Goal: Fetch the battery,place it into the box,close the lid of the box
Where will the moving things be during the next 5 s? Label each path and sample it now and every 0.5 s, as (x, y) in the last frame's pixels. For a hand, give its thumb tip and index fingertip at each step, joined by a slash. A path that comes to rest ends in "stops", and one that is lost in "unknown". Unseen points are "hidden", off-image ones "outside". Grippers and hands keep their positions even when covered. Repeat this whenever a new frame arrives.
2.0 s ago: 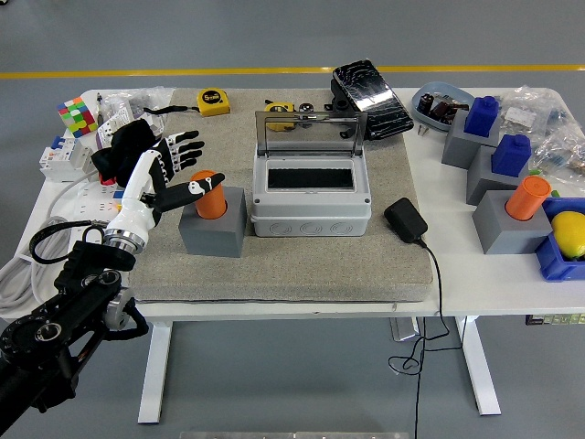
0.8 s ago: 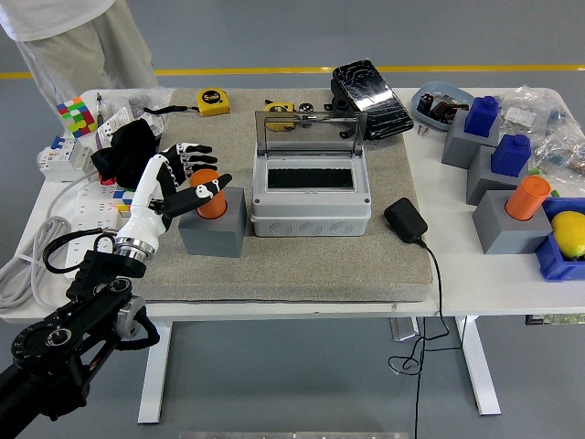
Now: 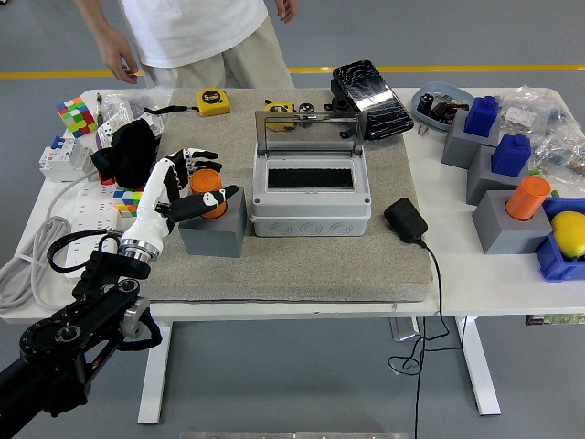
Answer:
orange cylindrical battery: (208, 194) (208, 197) (202, 196) (218, 181) (260, 168) (290, 161) (299, 160) (297, 161) (298, 177) (321, 185) (323, 186)
robot hand: (238, 188)/(218, 155) (237, 181)/(219, 155) (231, 166)/(216, 173) (255, 159)/(238, 166) (306, 165)/(287, 166) (330, 172)/(316, 166) (332, 177)/(322, 169) (327, 179)/(321, 168) (327, 187)/(333, 158) (344, 178)/(350, 133) (339, 154)/(342, 108)
human hand on the left: (136, 71)/(134, 82) (170, 42)/(166, 48) (196, 45)/(192, 53) (196, 47)/(193, 57) (219, 65)/(213, 78) (254, 103)/(240, 124) (268, 119)/(250, 142) (269, 119)/(250, 143) (269, 120)/(250, 143) (255, 112)/(239, 133) (199, 78)/(195, 92)
human hand on the right: (281, 16)/(286, 22) (382, 75)/(388, 80) (409, 66)/(412, 75) (404, 78)/(413, 100) (356, 129)/(377, 168) (350, 130)/(371, 174) (348, 131)/(369, 177) (348, 131)/(369, 177) (348, 133)/(369, 176) (348, 134)/(369, 174) (345, 141)/(368, 173)

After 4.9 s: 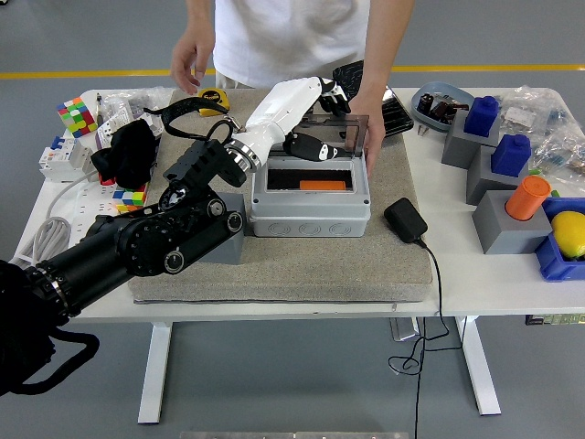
transparent box lid: (312, 135) (312, 135) (312, 138) (313, 148) (313, 165) (312, 172) stops
robot hand: (343, 153)/(348, 111) (324, 159)/(318, 99) (319, 170)/(310, 107) (326, 193)/(319, 132) (331, 220)/(327, 160) (318, 194)/(308, 135) (245, 142)/(225, 99) (176, 126)/(152, 99) (153, 129)/(130, 102) (143, 130)/(120, 100) (141, 129)/(118, 99)
human hand on the left: (199, 79)/(195, 92) (199, 76)/(196, 88) (206, 78)/(206, 89) (213, 81)/(215, 91) (208, 76)/(210, 85) (203, 33)/(201, 41) outside outside outside outside outside
human hand on the right: (348, 140)/(368, 173) (333, 144)/(368, 172) (327, 146)/(369, 170) (327, 146)/(370, 170) (327, 146)/(370, 170) (326, 145)/(372, 169) (222, 74)/(244, 92) outside outside outside outside

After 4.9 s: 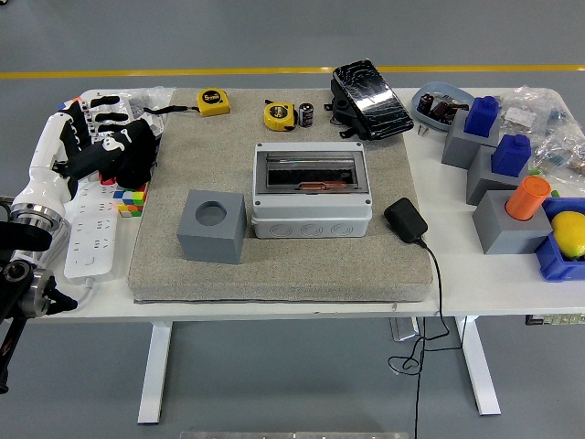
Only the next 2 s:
robot hand: (142, 129)/(119, 99) (139, 130)/(116, 100) (134, 132)/(112, 101) (132, 127)/(110, 97) (131, 123)/(109, 94)

